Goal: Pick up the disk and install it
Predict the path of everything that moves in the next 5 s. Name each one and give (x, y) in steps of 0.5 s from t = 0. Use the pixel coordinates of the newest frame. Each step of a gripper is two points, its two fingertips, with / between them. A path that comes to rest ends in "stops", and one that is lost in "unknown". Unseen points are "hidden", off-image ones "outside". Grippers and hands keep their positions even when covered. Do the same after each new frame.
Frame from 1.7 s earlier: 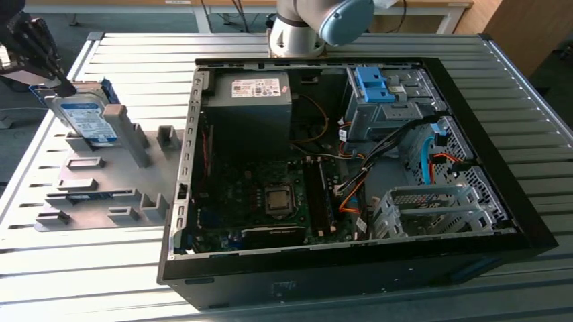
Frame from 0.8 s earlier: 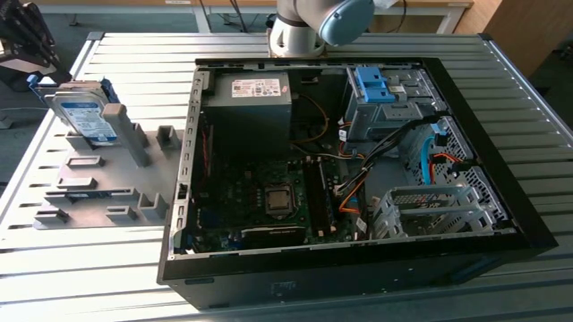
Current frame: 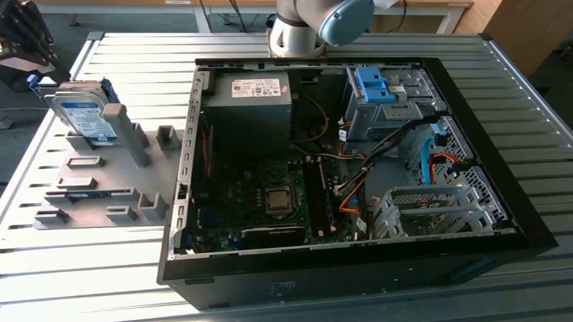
gripper: (65, 79)/(65, 79) (63, 77)/(63, 78) (60, 78)/(60, 78) (59, 78)/(58, 78) (56, 75)/(56, 75) (56, 74)/(56, 75) (52, 74)/(52, 75) (45, 75)/(45, 75) stops

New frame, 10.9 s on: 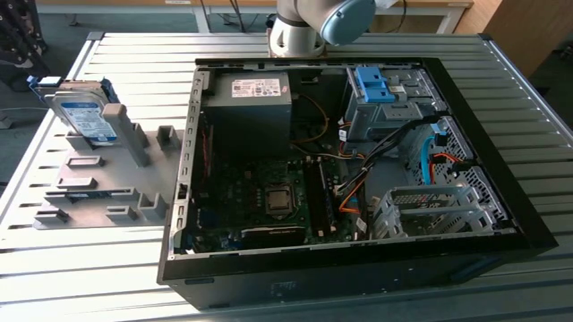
gripper: (43, 73)/(43, 74) (44, 72)/(42, 76) (46, 69)/(40, 78) (47, 67)/(39, 80) (49, 66)/(38, 82) (51, 70)/(40, 87) (55, 71)/(43, 91) (58, 75)/(46, 94) (60, 80)/(49, 99) (63, 84)/(52, 103) (64, 89)/(55, 104)

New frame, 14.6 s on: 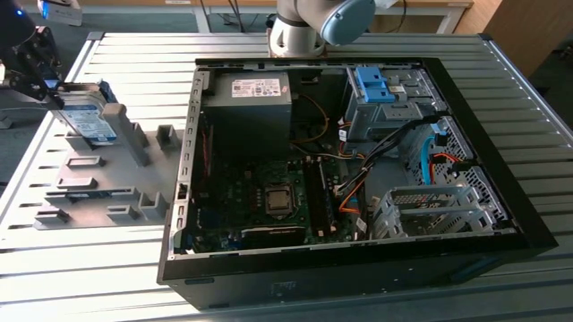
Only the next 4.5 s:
hard disk in blue caddy: (81, 113) (81, 112) (81, 111) (79, 109) (78, 106) (77, 104) (76, 100) (75, 97) (73, 93) (73, 91)
gripper: (63, 96)/(57, 108) (63, 96)/(57, 108) (62, 95)/(56, 106) (60, 93)/(55, 104) (58, 89)/(52, 101) (55, 85)/(49, 97) (52, 81)/(46, 93) (49, 77)/(43, 89) (46, 74)/(40, 86) (45, 72)/(38, 84)

